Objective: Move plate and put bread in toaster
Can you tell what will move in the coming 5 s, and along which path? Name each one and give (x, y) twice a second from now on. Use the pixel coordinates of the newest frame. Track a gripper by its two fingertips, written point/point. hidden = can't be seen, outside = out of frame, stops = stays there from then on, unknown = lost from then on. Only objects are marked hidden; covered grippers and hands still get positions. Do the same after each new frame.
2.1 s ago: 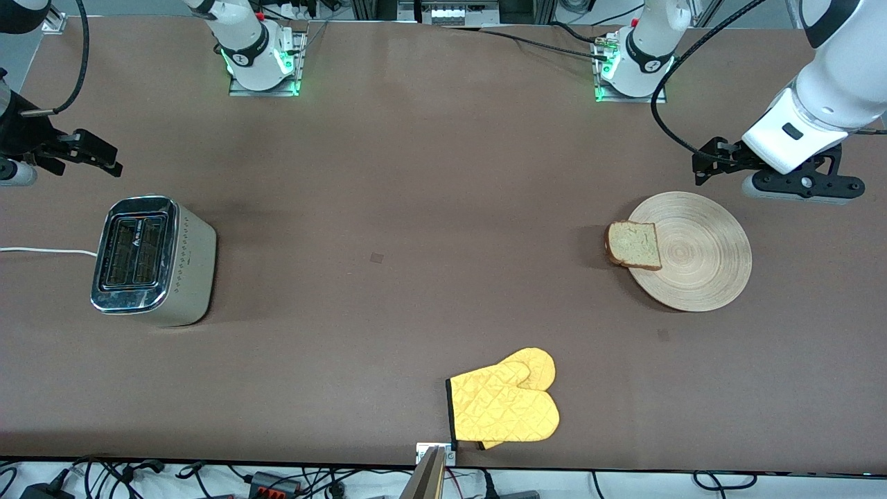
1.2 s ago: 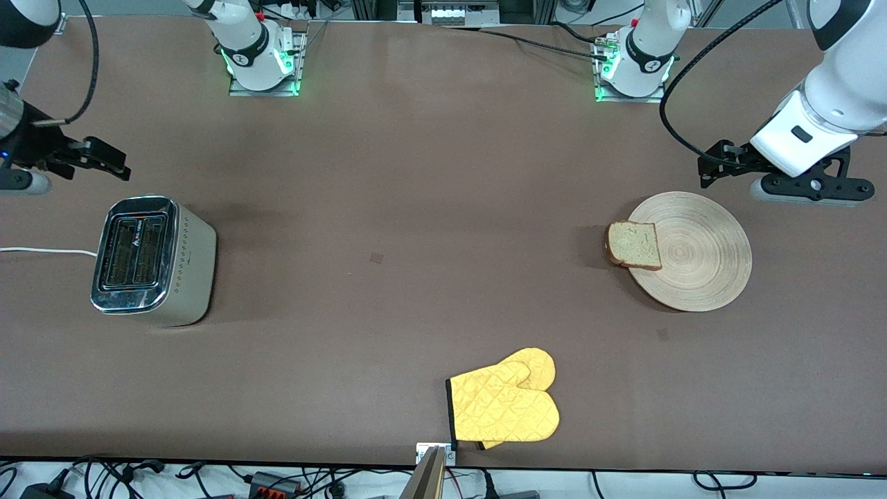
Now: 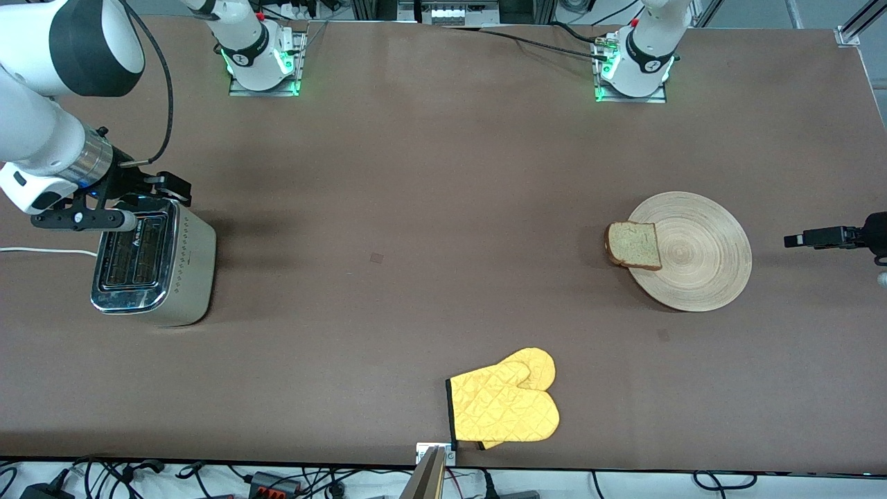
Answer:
round wooden plate: (689, 251) (689, 251) (689, 251) (689, 251) (681, 250) (668, 248) (597, 255) (537, 253) (480, 249) stops
slice of bread: (633, 245) (633, 245) (633, 245) (633, 245) (625, 241) (612, 236) (541, 240) (483, 241) (428, 240) stops
robot's left gripper: (786, 242)/(813, 244) (772, 245)/(781, 252) (746, 246)/(749, 254) (730, 245)/(730, 251) (729, 246)/(729, 247) (714, 248)/(714, 249) (649, 256)/(649, 257) (553, 255)/(553, 256) (517, 247)/(518, 248) (521, 245)/(524, 248) (568, 241)/(570, 254)
robot's right gripper: (138, 202)/(186, 202) (137, 202)/(186, 202) (138, 202)/(186, 203) (137, 202)/(186, 203) (138, 202)/(186, 203) (142, 203)/(190, 203) (142, 203)/(190, 203) (144, 204)/(192, 204) (187, 210)/(231, 208) (266, 229)/(305, 225) (322, 236)/(355, 235)

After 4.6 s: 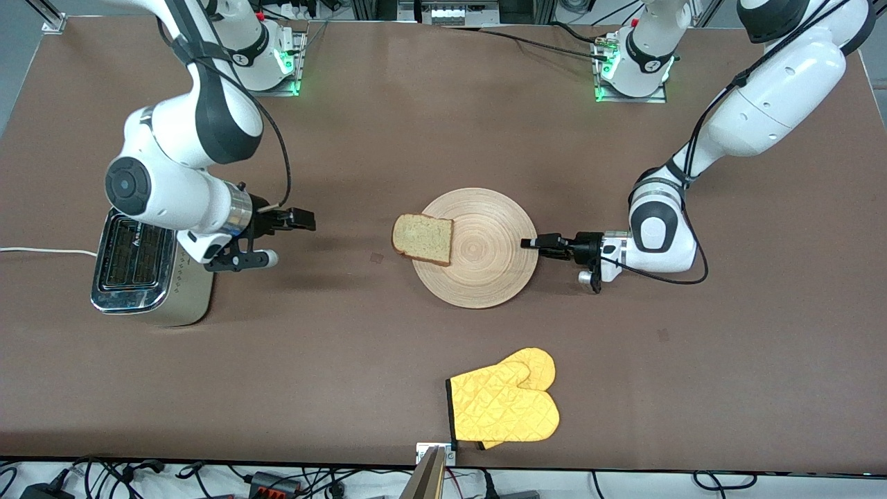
slice of bread: (423, 238) (423, 238) (423, 238) (423, 238) (424, 240) (425, 241) (427, 242) (369, 236) (215, 229) (146, 231) (126, 237)
robot's left gripper: (521, 244)/(525, 248) (576, 239)/(578, 253) (646, 229)/(652, 250) (687, 217)/(710, 242) (668, 213)/(705, 231) (684, 218)/(725, 233) (679, 230)/(723, 243) (675, 234)/(721, 246) (680, 232)/(727, 243) (717, 220)/(770, 226) (724, 196)/(782, 199)
robot's right gripper: (272, 230)/(310, 226) (327, 235)/(359, 235) (359, 238)/(389, 240) (385, 241)/(414, 243) (389, 240)/(417, 241) (398, 238)/(415, 238) (407, 240)/(411, 240) (350, 233)/(354, 232) (193, 225)/(198, 225) (125, 225)/(131, 226) (98, 228)/(104, 228)

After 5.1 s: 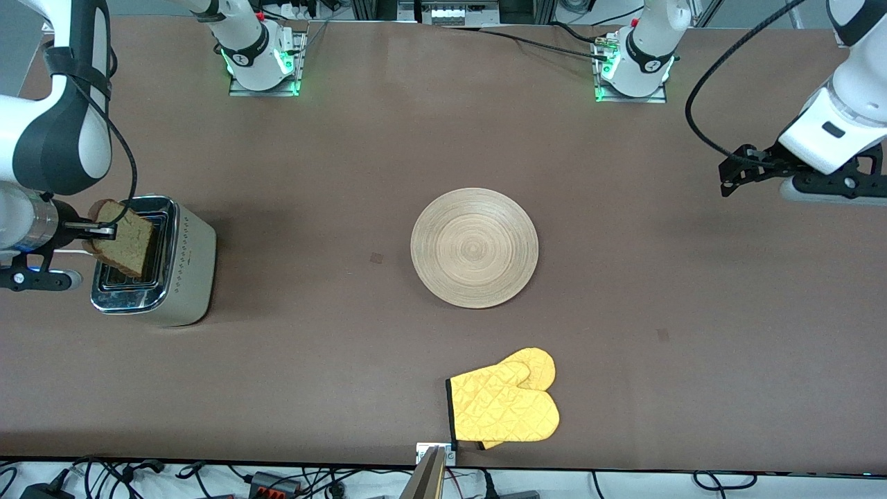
slice of bread: (122, 238) (127, 238) (131, 237) (131, 243) (137, 243) (143, 245) stops
robot's left gripper: (725, 192)/(783, 195) (726, 185)/(786, 190) (726, 180)/(786, 185) (723, 179)/(783, 184) (721, 178)/(780, 183) stops
robot's right gripper: (98, 231)/(104, 232) (106, 240)/(112, 240) (112, 232)/(118, 232) (107, 243)/(113, 244) (124, 240)/(129, 240) (110, 242)/(137, 244) (69, 241)/(122, 244) (72, 230)/(124, 232) (75, 235)/(125, 235) (46, 230)/(98, 231) (55, 199)/(108, 201)

